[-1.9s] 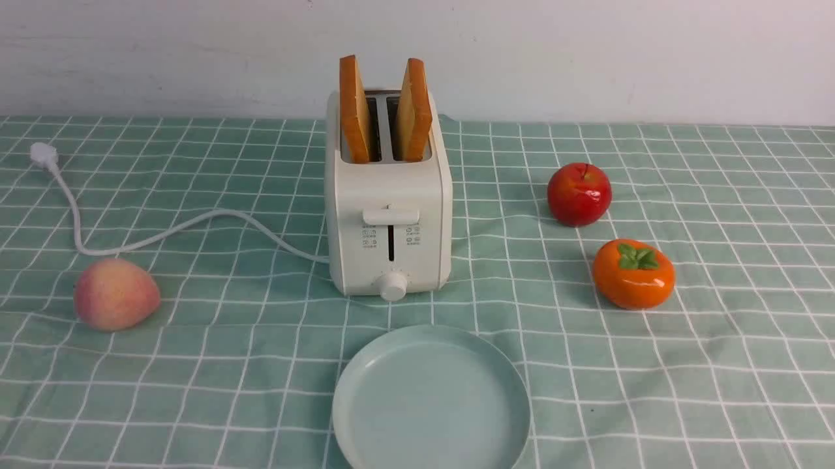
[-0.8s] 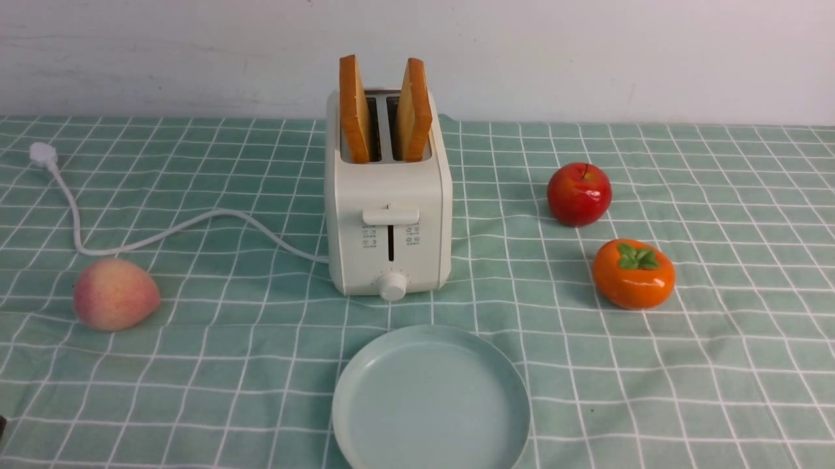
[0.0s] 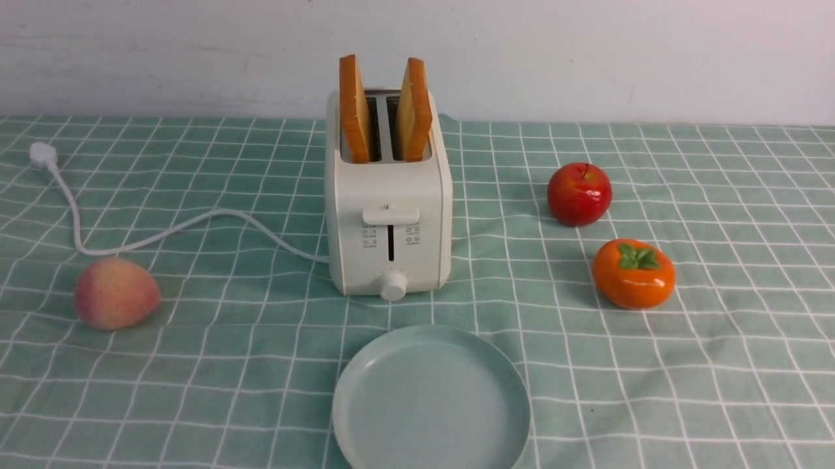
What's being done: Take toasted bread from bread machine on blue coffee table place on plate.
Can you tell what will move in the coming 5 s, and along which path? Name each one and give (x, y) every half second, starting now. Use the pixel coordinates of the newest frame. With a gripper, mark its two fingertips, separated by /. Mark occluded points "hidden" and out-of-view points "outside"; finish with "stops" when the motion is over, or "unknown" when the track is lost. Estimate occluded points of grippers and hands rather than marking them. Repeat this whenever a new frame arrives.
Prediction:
toasted bread slice: (414, 116) (414, 116) (414, 116) (408, 114) (504, 52) (404, 280) (393, 371) (414, 404) stops
toasted bread slice: (354, 115) (354, 115) (354, 115) (354, 115) (354, 115) (354, 115) (354, 115) (354, 115) (354, 115) (354, 115) (303, 28)
robot's left gripper: outside (110, 357)/(139, 344) (178, 365)/(207, 362) (178, 364)/(207, 360) (178, 365)/(207, 361) (176, 344)/(205, 339) (182, 308)/(210, 300) (187, 186)/(262, 164) (307, 97)/(360, 90) (327, 116)/(367, 114) outside
robot's right gripper: outside (663, 223)/(687, 231) (407, 68)/(448, 70) (394, 122)/(429, 118) (483, 19)/(492, 19) (450, 234)/(455, 236) (438, 367)/(454, 365) (448, 352)/(496, 322) (669, 374)/(735, 351) (696, 371)/(764, 348) (699, 361)/(768, 337)

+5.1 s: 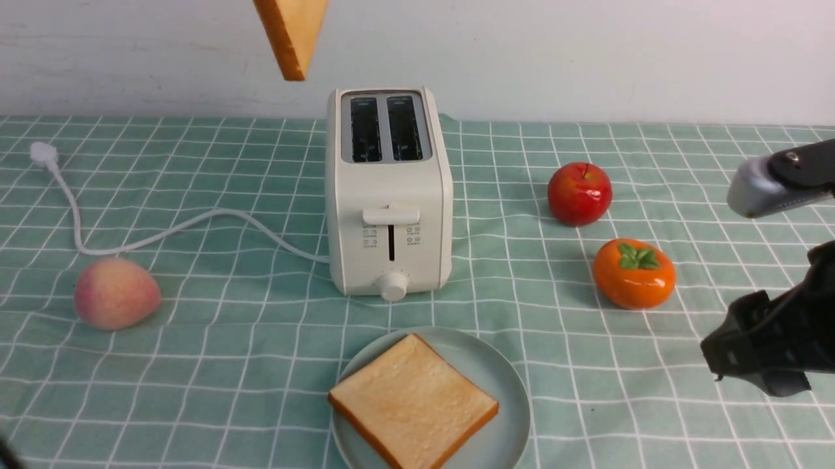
toasted bread slice: (291, 7) (427, 348) (432, 393) (420, 406) stops
robot's left gripper: outside (379, 305)/(391, 306) (408, 376)/(420, 373) (306, 376)/(373, 370) (265, 389)/(316, 386) outside outside outside outside outside outside
robot's right gripper: (706, 358)/(775, 332) (690, 334)/(759, 310) (671, 339)/(738, 320) (677, 345)/(733, 330) (775, 344)/(775, 344) outside outside outside outside outside (825, 467)/(831, 466)

